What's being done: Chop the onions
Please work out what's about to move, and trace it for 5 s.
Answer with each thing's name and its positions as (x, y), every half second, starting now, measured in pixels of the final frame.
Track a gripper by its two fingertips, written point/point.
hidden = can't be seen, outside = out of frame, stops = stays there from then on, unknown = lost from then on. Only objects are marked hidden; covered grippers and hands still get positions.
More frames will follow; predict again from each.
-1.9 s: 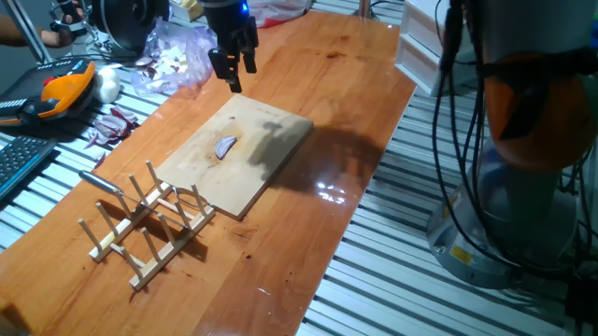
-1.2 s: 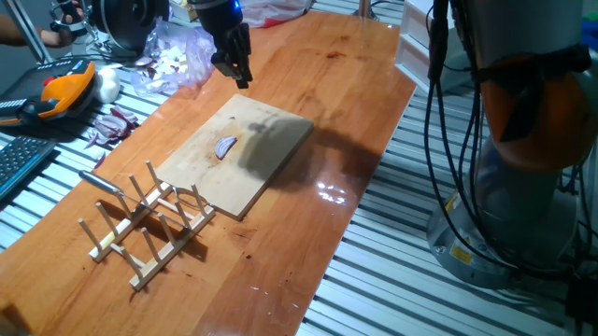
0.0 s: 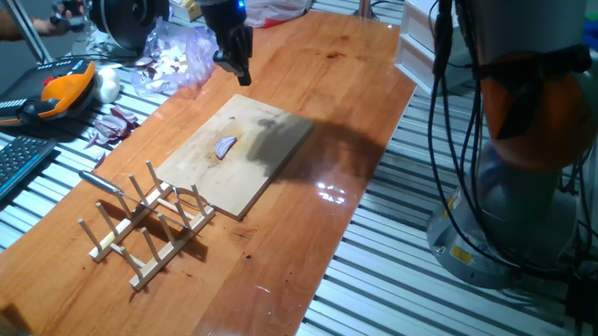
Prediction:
gripper: (245, 85)/(245, 85) (245, 85)/(245, 85) (231, 84)/(231, 84) (200, 88)/(200, 88) (189, 114)/(189, 114) (171, 130)/(171, 130) (153, 146)/(157, 142) (136, 174)/(148, 163) (129, 192)/(141, 181) (127, 201)/(139, 190) (130, 206)/(141, 195)

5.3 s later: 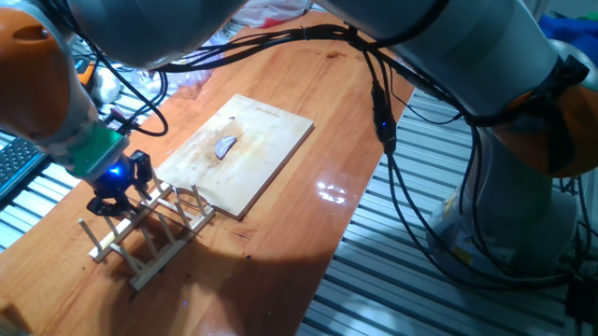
steel cleaver: (138, 203) (140, 203) (148, 204) (144, 197) (147, 174) (160, 147) (179, 134) (197, 133) stops
gripper: (133, 208)/(144, 196) (138, 208)/(148, 196) (145, 203)/(146, 202) (137, 192)/(137, 191) (144, 171)/(145, 170) (155, 137)/(155, 137) (175, 131)/(175, 130) (200, 125)/(200, 125) (196, 130)/(197, 129) stops

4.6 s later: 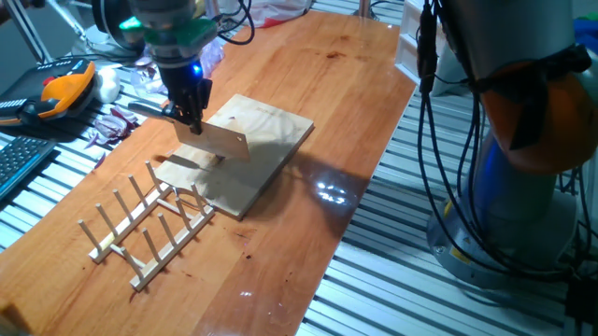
steel cleaver: (197, 133) (199, 134) (205, 131) (210, 129) (214, 133) (213, 136) (215, 139) (216, 141) (214, 128) (213, 129) (212, 135)
gripper: (196, 131)/(197, 131) (196, 131)/(197, 131) (202, 120)/(202, 119) (206, 127)/(206, 126) (209, 130)/(210, 130) (211, 134)/(211, 134) (211, 136)/(212, 136) (213, 140)/(213, 139) (211, 130)/(211, 130) (210, 126)/(210, 126) (209, 132)/(209, 131)

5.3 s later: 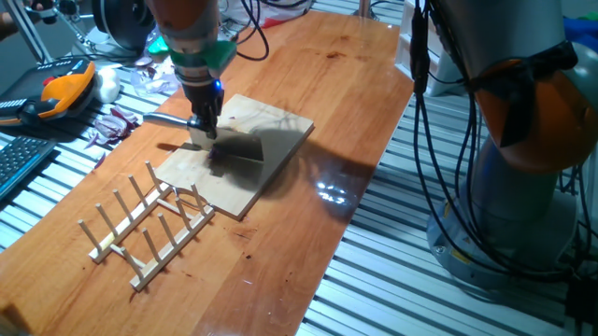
steel cleaver: (213, 139) (213, 130) (210, 127) (208, 130) (209, 136) (208, 135) (199, 121) (201, 124) (203, 130) (206, 132) (207, 137)
gripper: (210, 138)/(211, 138) (210, 133)/(211, 132) (205, 127)/(205, 127) (206, 130)/(207, 129) (208, 138)/(208, 137) (202, 136)/(202, 135) (197, 122)/(197, 121) (199, 126)/(200, 126) (201, 132)/(201, 131) (204, 135)/(204, 134) (205, 141)/(206, 140)

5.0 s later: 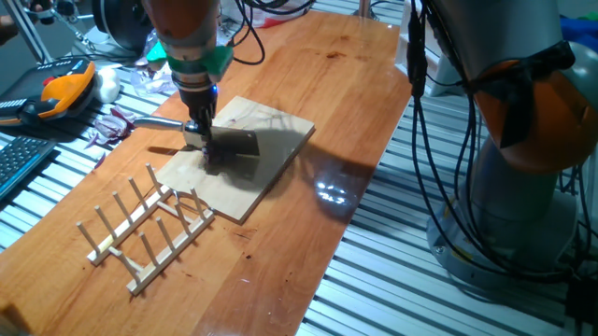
steel cleaver: (207, 137) (204, 128) (202, 123) (205, 130) (207, 138) (205, 127) (208, 134) (211, 136) (210, 131) (211, 129) (215, 135)
gripper: (205, 141)/(206, 140) (201, 124)/(202, 124) (200, 126)/(200, 125) (201, 140)/(202, 139) (203, 140)/(204, 140) (201, 127)/(202, 126) (207, 137)/(207, 136) (208, 141)/(208, 141) (204, 127)/(205, 126) (207, 131)/(208, 131) (211, 139)/(211, 138)

